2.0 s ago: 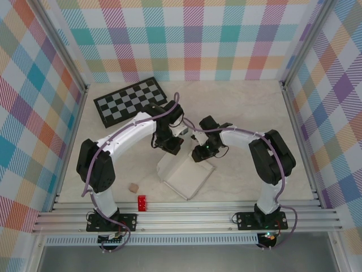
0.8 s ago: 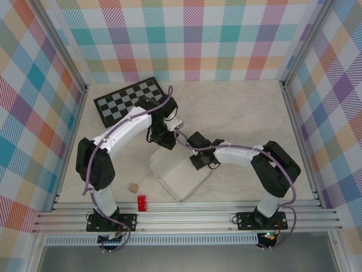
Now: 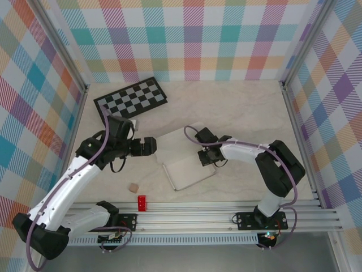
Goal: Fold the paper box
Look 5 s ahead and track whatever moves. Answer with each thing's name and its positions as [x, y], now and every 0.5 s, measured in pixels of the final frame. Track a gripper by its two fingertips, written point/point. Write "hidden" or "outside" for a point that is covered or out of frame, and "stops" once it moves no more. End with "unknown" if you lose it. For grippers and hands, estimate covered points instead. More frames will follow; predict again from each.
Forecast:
white paper box: [184, 158] [183, 153] [182, 148] [181, 143] [181, 143] [179, 141] [179, 140] stops
robot's left gripper: [132, 146]/[153, 145] [147, 161]/[157, 157] [157, 163]/[161, 162] [157, 159]/[164, 156] [163, 161]/[164, 161] [161, 160]/[161, 160] stops
robot's right gripper: [206, 159]/[207, 158] [204, 151]/[205, 151] [202, 150]/[203, 150] [202, 150]/[203, 149] [202, 150]/[204, 150] [199, 155]/[205, 154] [201, 154]/[206, 153] [205, 151]/[205, 151] [201, 148]/[207, 147] [197, 140]/[202, 139] [201, 140]/[201, 140]

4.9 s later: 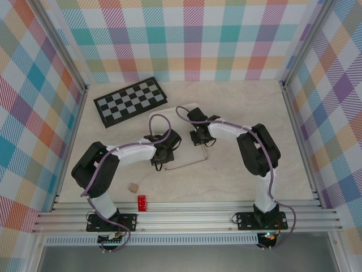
white paper box: [179, 137] [182, 139] [182, 141] [183, 141] [182, 141] [182, 137] [183, 134] [201, 127] [202, 154] [199, 152] [203, 150]
robot's left gripper: [163, 159]/[163, 159] [163, 158]/[164, 158] [158, 158]/[164, 158] [158, 157]/[162, 157] [129, 148]/[138, 145] [127, 157]/[136, 154] [128, 160]/[136, 157] [128, 157]/[136, 154] [141, 151]/[150, 148] [161, 154]/[174, 158] [168, 150]/[180, 157]
robot's right gripper: [200, 140]/[201, 140] [200, 143]/[207, 141] [204, 144]/[211, 140] [204, 158]/[210, 152] [191, 175]/[191, 168] [186, 172]/[186, 166] [181, 163]/[181, 163] [180, 140]/[180, 140] [182, 130]/[182, 130] [184, 122]/[184, 122] [187, 126]/[187, 127]

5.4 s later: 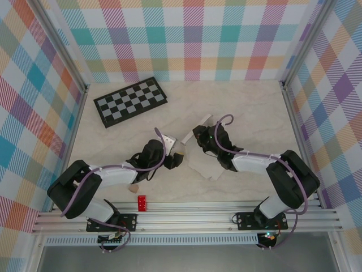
robot's left gripper: [172, 149]/[182, 155] [179, 148]/[189, 156] [184, 147]/[193, 154] [188, 149]/[192, 152] [186, 146]/[189, 149] [184, 146]/[187, 149] [184, 145]/[187, 149] [183, 146]/[187, 149] [182, 145]/[186, 148] stops
robot's right gripper: [194, 129]/[195, 131] [196, 131]/[197, 133] [195, 132]/[196, 135] [197, 133]/[200, 137] [214, 109]/[223, 115] [218, 114]/[226, 117] [217, 118]/[223, 121] [218, 120]/[223, 123] [214, 117]/[220, 121] [201, 129]/[207, 136] [202, 130]/[205, 135]

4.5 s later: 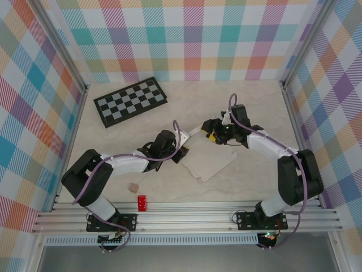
robot's left gripper: [182, 145]/[186, 148] [181, 144]/[187, 150] [170, 131]/[180, 135] [175, 138]/[185, 137] [177, 140]/[187, 139] [176, 143]/[185, 143] [175, 141]/[184, 142] stops
robot's right gripper: [201, 129]/[207, 136] [201, 130]/[205, 135] [203, 129]/[206, 134] [203, 129]/[206, 134] [203, 129]/[206, 134] [203, 130]/[206, 135] [203, 127]/[206, 131] [206, 125]/[210, 131] [217, 108]/[223, 113] [213, 119]/[218, 123] [213, 115]/[219, 119]

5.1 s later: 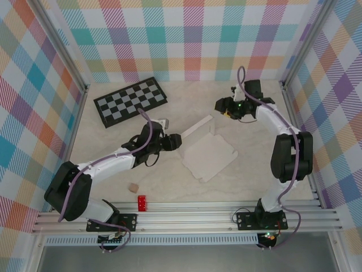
white paper box: [206, 149] [196, 144] [186, 140] [186, 142] [188, 145] [189, 143] [188, 139] [189, 139] [190, 139] [193, 137] [196, 135]
robot's left gripper: [170, 140]/[179, 139] [152, 155]/[162, 151] [148, 129]/[157, 124] [172, 115]/[179, 113] [170, 132]/[176, 130] [168, 149]/[175, 146] [155, 138]/[164, 136] [160, 127]/[166, 128] [167, 128]/[169, 129] [167, 123]/[171, 125] [175, 123]/[175, 123]
robot's right gripper: [215, 109]/[221, 112] [226, 120]/[235, 123] [206, 136]/[214, 136] [201, 166]/[211, 164] [197, 155]/[207, 151] [200, 133]/[208, 127] [205, 121]/[213, 113] [213, 129]/[221, 122] [213, 132]/[220, 127] [212, 134]/[219, 131] [214, 135]/[220, 132]

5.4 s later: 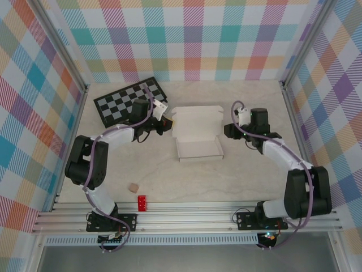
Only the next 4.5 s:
white paper box: [199, 133] [197, 135] [197, 135] [196, 135] [196, 133] [194, 139] [195, 137] [199, 129] [200, 143] [203, 155]
robot's left gripper: [174, 123]/[174, 123] [174, 124]/[174, 124] [174, 125]/[174, 125] [173, 125]/[173, 125] [176, 121]/[176, 121] [173, 128]/[173, 128] [173, 131]/[173, 131] [176, 126]/[176, 126] [178, 138]/[178, 138] [178, 149]/[178, 149]
robot's right gripper: [225, 128]/[231, 127] [223, 124]/[228, 123] [220, 119]/[224, 118] [217, 123]/[218, 123] [218, 121]/[219, 121] [215, 123]/[215, 123] [215, 127]/[215, 127] [212, 111]/[213, 111] [218, 128]/[218, 128] [222, 140]/[222, 140]

